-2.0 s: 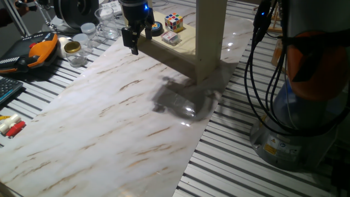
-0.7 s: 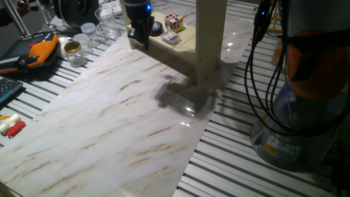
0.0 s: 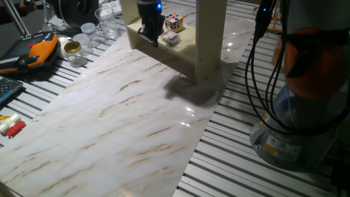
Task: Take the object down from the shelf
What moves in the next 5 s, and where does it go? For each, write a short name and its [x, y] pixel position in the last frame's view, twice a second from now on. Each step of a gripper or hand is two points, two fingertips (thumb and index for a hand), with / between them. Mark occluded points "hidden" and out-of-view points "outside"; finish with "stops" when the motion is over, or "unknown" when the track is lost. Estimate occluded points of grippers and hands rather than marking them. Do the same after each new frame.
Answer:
gripper: [155, 45]/[155, 45] [160, 36]/[160, 36] [164, 31]/[164, 31] [165, 29]/[165, 29] [166, 29]/[166, 29] [166, 31]/[166, 31] [167, 31]/[167, 31] [167, 31]/[167, 31] [167, 31]/[167, 31] [169, 28]/[169, 28] [168, 26]/[168, 26]

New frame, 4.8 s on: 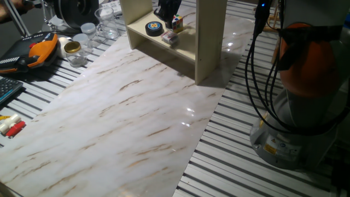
human hand: [24, 5]/[27, 2] [29, 5]/[32, 1] [33, 5]/[36, 1] [34, 6]/[38, 2] [36, 7]/[40, 3] [38, 8]/[41, 4] [39, 9]/[42, 5] stops
gripper: [168, 27]/[168, 27] [169, 24]/[169, 24] [166, 28]/[172, 23] [165, 28]/[176, 19] [166, 29]/[176, 22] [166, 32]/[177, 24] [167, 35]/[177, 27] [166, 36]/[177, 28] [166, 38]/[176, 30] stops

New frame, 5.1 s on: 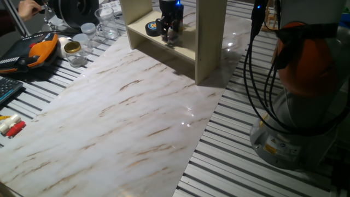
small clear plastic box: [171, 38] [171, 38] [171, 38] [171, 38] [171, 36] [168, 33] [162, 36] [157, 44] [154, 49] [155, 50] [152, 49]
human hand: [39, 11]/[43, 8] [39, 11]/[43, 8] [39, 11]/[43, 8] [39, 11]/[43, 8] [39, 11]/[43, 7] [35, 10]/[38, 7] [31, 12]/[34, 9] [25, 14]/[28, 9] [25, 14]/[29, 9] [35, 10]/[40, 7] [33, 10]/[37, 7]
gripper: [164, 40]/[175, 32] [164, 41]/[174, 33] [165, 41]/[174, 34] [166, 41]/[173, 36] [166, 39]/[173, 34] [163, 38]/[171, 32] [156, 41]/[164, 35] [151, 48]/[160, 41] [148, 51]/[156, 44] stops

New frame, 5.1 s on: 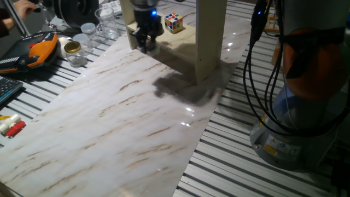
small clear plastic box: [151, 49] [142, 58] [137, 71] [135, 79] [135, 81] [135, 81] [134, 86] [133, 91] [132, 100] [132, 103] [132, 103]
human hand: [32, 10]/[36, 7] [23, 15]/[25, 10] [22, 19]/[24, 13] [23, 21]/[26, 16] [21, 18]/[24, 14] [14, 10]/[17, 5] [14, 8]/[17, 3] [16, 8]/[19, 4] [18, 10]/[22, 6] stops
gripper: [143, 52]/[151, 45] [135, 61]/[143, 53] [130, 75]/[138, 67] [128, 82]/[136, 75] [127, 83]/[136, 76] [127, 83]/[136, 75] [127, 85]/[136, 76] [125, 94]/[133, 86] [126, 104]/[134, 96] stops

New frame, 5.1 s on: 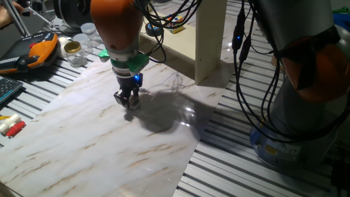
human hand: [19, 12]/[22, 8] [18, 10]/[21, 7] [11, 7]/[14, 3] outside outside outside outside [16, 15]/[21, 10] [17, 13]/[20, 8] [16, 11]/[18, 7] outside
gripper: [126, 105]/[134, 97] [125, 104]/[135, 93] [127, 91]/[135, 83] [134, 74]/[137, 71] [142, 61]/[142, 61] [149, 54]/[149, 54] [150, 53]/[150, 53] [150, 53]/[150, 53] [152, 49]/[152, 49] [155, 37]/[155, 37] [162, 25]/[162, 25]

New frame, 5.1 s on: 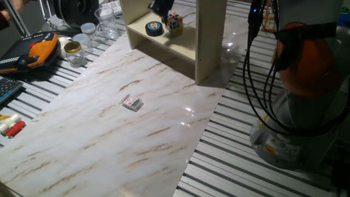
gripper: [163, 23]/[163, 23] [170, 16]/[170, 16] [170, 15]/[173, 13] [167, 15]/[176, 10] [163, 15]/[178, 6] [163, 18]/[177, 9] [163, 20]/[177, 11] [162, 23]/[176, 14] [162, 23]/[176, 15] [164, 24]/[176, 16] [166, 24]/[174, 19]

